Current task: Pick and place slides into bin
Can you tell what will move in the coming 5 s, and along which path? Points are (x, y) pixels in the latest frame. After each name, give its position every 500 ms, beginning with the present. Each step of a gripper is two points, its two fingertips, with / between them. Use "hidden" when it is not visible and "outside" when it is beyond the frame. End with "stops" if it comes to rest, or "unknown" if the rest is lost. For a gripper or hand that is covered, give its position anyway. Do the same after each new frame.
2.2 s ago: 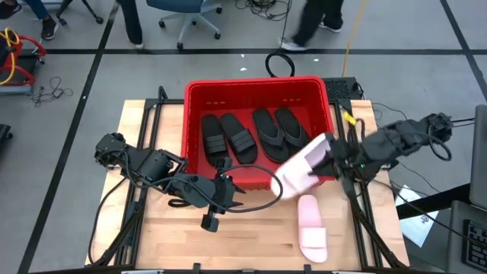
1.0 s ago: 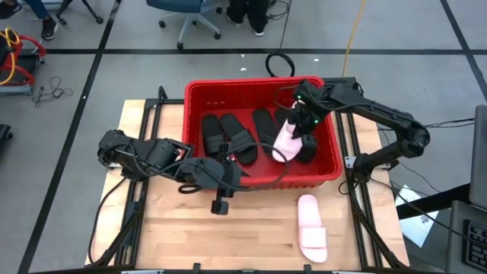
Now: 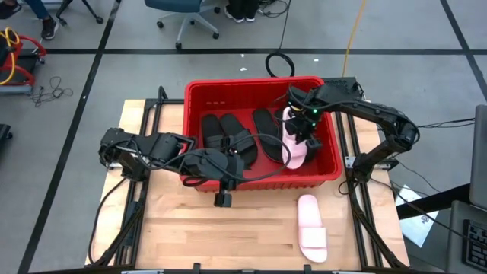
pink slide sandal: (294, 137) (280, 134) (276, 137) (276, 132) (283, 123) (290, 116) (289, 122) (294, 125) (300, 124) (300, 126) (297, 128)
robot's left gripper: (251, 170)/(250, 179) (251, 169)/(251, 179) (251, 169)/(251, 179) (251, 169)/(250, 179) (251, 169)/(250, 179) (250, 155)/(250, 164) (240, 134)/(241, 142) (238, 112)/(240, 120) stops
robot's right gripper: (296, 143)/(296, 143) (281, 140)/(281, 140) (277, 143)/(277, 143) (278, 139)/(278, 139) (289, 127)/(289, 127) (294, 123)/(294, 123) (287, 123)/(287, 123) (298, 133)/(298, 133) (305, 130)/(305, 130) (305, 130)/(305, 130) (302, 129)/(301, 128)

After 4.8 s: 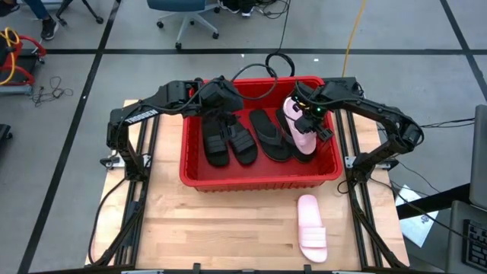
robot's left gripper: (238, 109)/(240, 116) (238, 109)/(240, 116) (238, 109)/(240, 116) (239, 111)/(240, 119) (242, 124)/(243, 132) (248, 144)/(249, 152) (252, 167)/(251, 176) (250, 174)/(249, 183) stops
robot's right gripper: (305, 131)/(304, 130) (299, 128)/(298, 124) (299, 119)/(296, 113) (302, 125)/(301, 120) (313, 163)/(311, 158) (341, 197)/(337, 193) (332, 211)/(328, 207) (335, 222)/(330, 218) (340, 233)/(335, 229) (331, 237)/(327, 233) (324, 234)/(320, 230)

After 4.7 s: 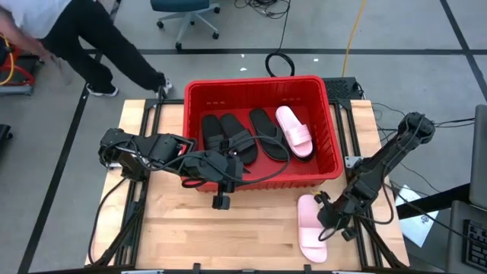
pink slide sandal: (312, 228) (311, 232) (309, 236) (308, 241) (309, 242) (309, 243) (309, 243) (309, 243) (308, 242) (313, 226) (321, 200)
robot's right gripper: (327, 230)/(324, 226) (325, 237)/(322, 233) (322, 243)/(319, 239) (320, 246)/(319, 246) (321, 250)/(318, 246) (321, 251)/(318, 245) (321, 250)/(319, 244) (314, 249)/(313, 243) (310, 251)/(310, 250) (323, 253)/(323, 253) (356, 249)/(356, 249)

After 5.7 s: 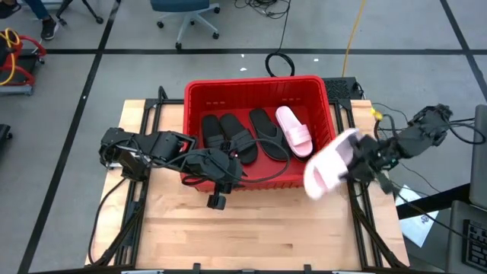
pink slide sandal: (333, 163) (314, 124) (285, 123) (282, 130) (279, 138) (275, 139) (272, 138) (269, 137) stops
robot's left gripper: (246, 177)/(244, 186) (246, 175)/(245, 184) (246, 175)/(245, 184) (246, 175)/(245, 184) (247, 173)/(246, 182) (247, 171)/(246, 180) (247, 171)/(246, 180) (247, 172)/(246, 180) (247, 172)/(246, 181) (247, 170)/(246, 179) (243, 161)/(243, 170)
robot's right gripper: (340, 179)/(340, 179) (310, 139)/(310, 139) (284, 135)/(284, 135) (282, 140)/(281, 140) (286, 149)/(286, 149) (286, 145)/(286, 145) (280, 140)/(279, 139) (280, 138)/(275, 133) (279, 137)/(275, 131) (280, 126)/(278, 119) (301, 129)/(301, 129)

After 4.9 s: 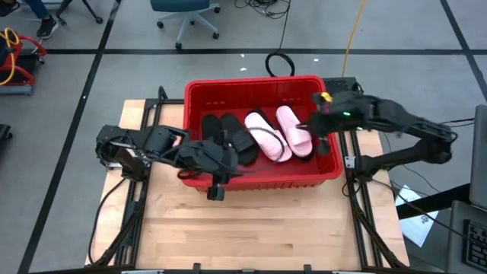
robot's left gripper: (244, 165)/(243, 174) (224, 151)/(224, 151) (211, 150)/(211, 151) (209, 156)/(209, 156) (191, 156)/(191, 156) (184, 159)/(184, 159) (183, 164)/(183, 164) (187, 168)/(187, 169) stops
robot's right gripper: (296, 126)/(296, 126) (319, 142)/(319, 142) (329, 156)/(329, 156) (336, 165)/(336, 165) (341, 171)/(341, 171) (327, 176)/(327, 176) (323, 182)/(323, 182) (320, 185)/(320, 185) (319, 186)/(319, 186) (327, 182)/(327, 182) (327, 181)/(327, 181)

